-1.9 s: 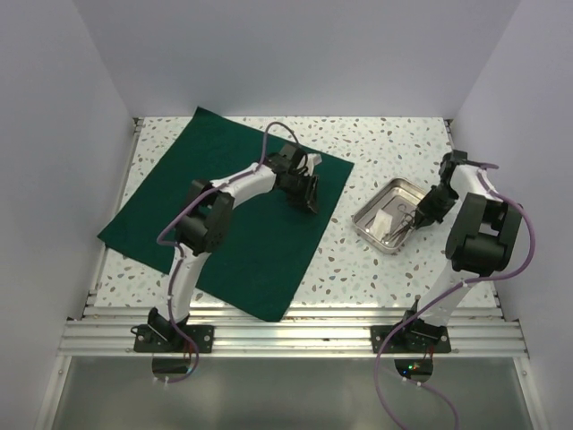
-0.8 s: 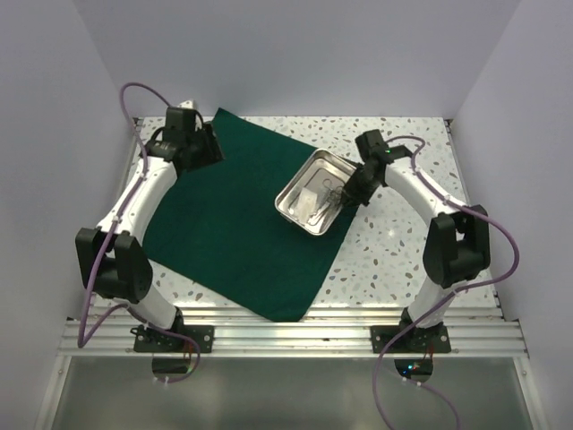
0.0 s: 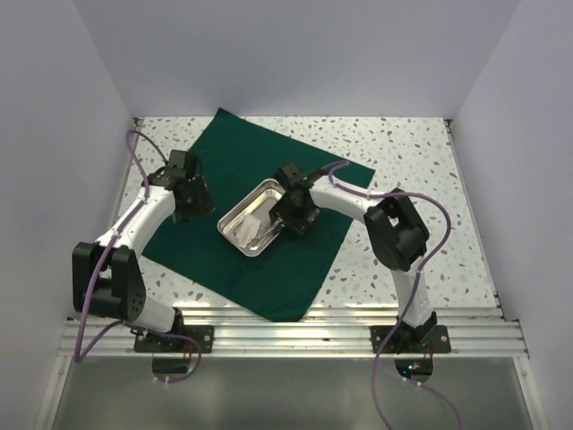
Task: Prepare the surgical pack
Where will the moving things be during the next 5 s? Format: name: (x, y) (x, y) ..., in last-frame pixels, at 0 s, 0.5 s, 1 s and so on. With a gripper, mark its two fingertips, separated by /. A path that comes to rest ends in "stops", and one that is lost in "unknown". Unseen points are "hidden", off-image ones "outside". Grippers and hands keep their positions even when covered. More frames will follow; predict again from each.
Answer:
green surgical drape: (250, 213) (253, 213) (256, 213) (260, 213) stops
steel instrument tray: (257, 217) (260, 216) (264, 215) (268, 215) (270, 215) (270, 215) (268, 210) (263, 206) stops
white gauze pad: (246, 228) (249, 227) (251, 226) (254, 225) (256, 225) (256, 225) (252, 219) (246, 213) stops
steel surgical scissors: (266, 229) (269, 227) (273, 225) (276, 223) (278, 223) (278, 223) (275, 219) (267, 217) stops
left gripper: (190, 218)/(213, 209) (190, 221)/(215, 213) (190, 225)/(217, 217) (191, 226)/(219, 219) (193, 227)/(214, 221) (212, 238)/(221, 233) (228, 238)/(234, 229) (220, 225)/(226, 216) (219, 222)/(225, 213) (207, 223)/(220, 215) (193, 230)/(212, 223)
right gripper: (273, 220)/(283, 229) (289, 214)/(307, 220) (305, 207)/(331, 211) (327, 207)/(357, 209) (333, 196)/(353, 196) (318, 190)/(327, 190) (310, 207)/(317, 208) (304, 210)/(312, 212) (303, 211)/(311, 214) (307, 214)/(326, 217) (306, 254)/(332, 255)

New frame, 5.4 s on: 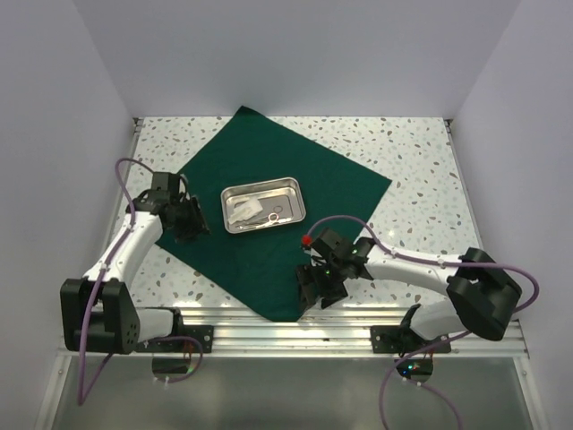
green surgical drape: (263, 213) (263, 213) (263, 213) (262, 212) (261, 199) (261, 188) stops
left gripper: (189, 240)/(209, 232) (189, 242)/(209, 233) (187, 240)/(208, 231) (185, 238)/(207, 229) (178, 222)/(199, 214) (175, 211)/(195, 203) (177, 210)/(198, 202) (179, 212)/(201, 204) (181, 213)/(204, 205) stops
right gripper: (303, 310)/(323, 308) (292, 312)/(309, 313) (290, 311)/(301, 313) (289, 308)/(292, 310) (279, 231)/(282, 233) (270, 173)/(274, 176) (268, 168)/(272, 171) (268, 167)/(272, 170) (268, 167)/(271, 170) (268, 170)/(272, 173) (268, 171)/(275, 174)

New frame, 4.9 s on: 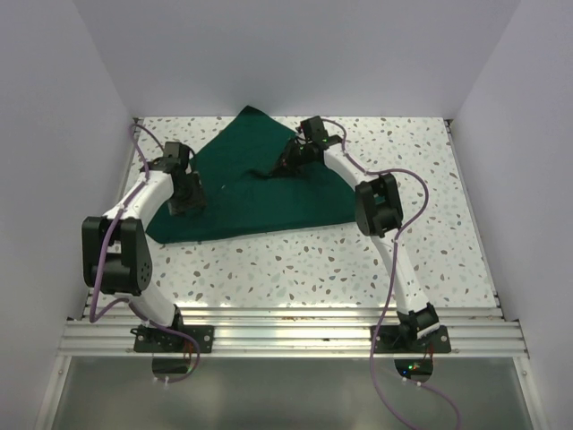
left gripper: (184, 214)/(206, 207) (183, 213)/(206, 206) (182, 210)/(205, 203) (179, 211)/(201, 202) (163, 219)/(182, 205) (147, 228)/(163, 207) (133, 233)/(147, 210) (140, 223)/(146, 213) (143, 216)/(145, 211) (145, 208)/(147, 203) (150, 200)/(152, 196)
right gripper: (269, 173)/(273, 175) (265, 162)/(279, 170) (258, 160)/(273, 166) (252, 172)/(265, 174) (252, 170)/(265, 172) (252, 169)/(264, 171) (250, 168)/(263, 170) (240, 173)/(253, 174) (219, 196)/(230, 196) (204, 232)/(214, 229) (206, 231)/(215, 228)

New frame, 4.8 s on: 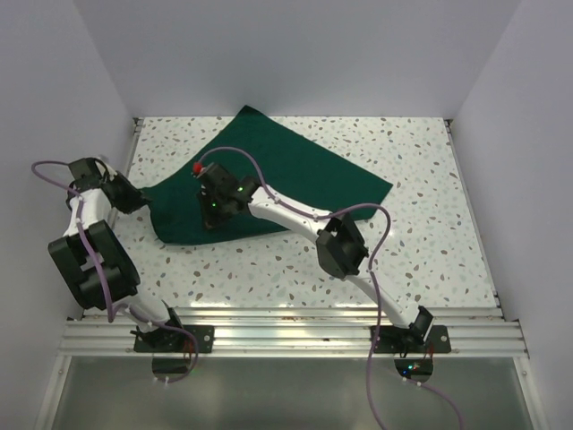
green surgical drape: (261, 185) (264, 185) (269, 185) (275, 183) (280, 180) (286, 179) stops
left gripper: (149, 203)/(150, 199) (154, 194)/(156, 189) (175, 186)/(177, 182) (195, 173)/(197, 170) (222, 163)/(224, 161) (263, 165)/(265, 163) (280, 172)/(283, 169) (269, 176)/(282, 171) (257, 205)/(269, 201) (249, 214)/(264, 212) (273, 187)/(288, 187)
right gripper: (205, 228)/(214, 226) (209, 238)/(217, 235) (217, 219)/(225, 216) (278, 202)/(286, 199) (317, 195)/(325, 192) (316, 195)/(324, 193) (313, 195)/(321, 193) (313, 184)/(321, 182) (324, 205)/(333, 201) (322, 222)/(331, 219) (315, 218)/(323, 215)

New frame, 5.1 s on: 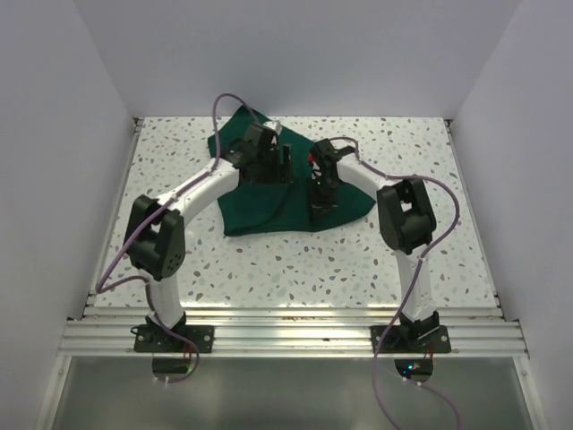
left gripper: (278, 182)/(293, 182) (290, 176)/(303, 173) (294, 188)/(305, 185) (295, 191)/(302, 188) (295, 190)/(299, 189) (293, 179)/(296, 177) (298, 182)/(302, 181) (304, 189)/(308, 187) (269, 188)/(278, 187) (242, 215)/(251, 214) (231, 229)/(239, 227)
right gripper: (313, 217)/(321, 214) (325, 201)/(333, 198) (318, 204)/(326, 201) (317, 204)/(325, 202) (315, 202)/(323, 200) (314, 202)/(322, 200) (314, 202)/(322, 199) (313, 202)/(321, 199) (312, 197)/(321, 195) (306, 187)/(314, 186) (321, 177)/(331, 180)

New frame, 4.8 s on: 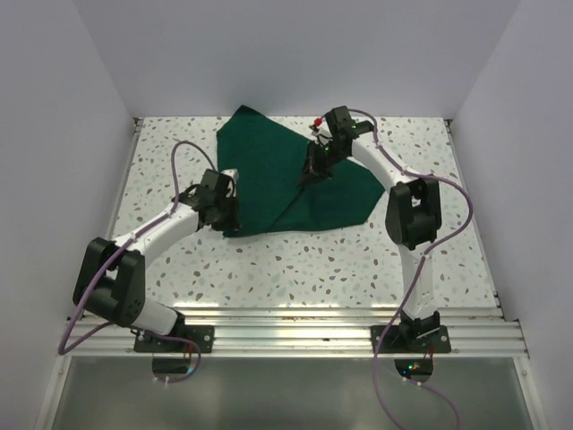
green surgical drape: (287, 177) (287, 177) (287, 177) (286, 177) (280, 178) (268, 178) (258, 178) (255, 178) (254, 178) (240, 172) (224, 169)
left gripper: (230, 232)/(238, 230) (234, 224)/(241, 221) (224, 215)/(230, 212) (218, 212)/(225, 209) (214, 213)/(221, 209) (213, 219)/(220, 215) (212, 224)/(219, 221) (213, 228)/(219, 224) (202, 218)/(209, 214) stops
right gripper: (298, 185)/(306, 185) (360, 163)/(374, 171) (377, 177)/(393, 191) (373, 179)/(382, 186) (352, 175)/(355, 178) (300, 162)/(303, 165) (255, 158)/(258, 161) (236, 172)/(240, 175) (238, 166)/(241, 169) (227, 156)/(232, 159) (216, 160)/(221, 163)

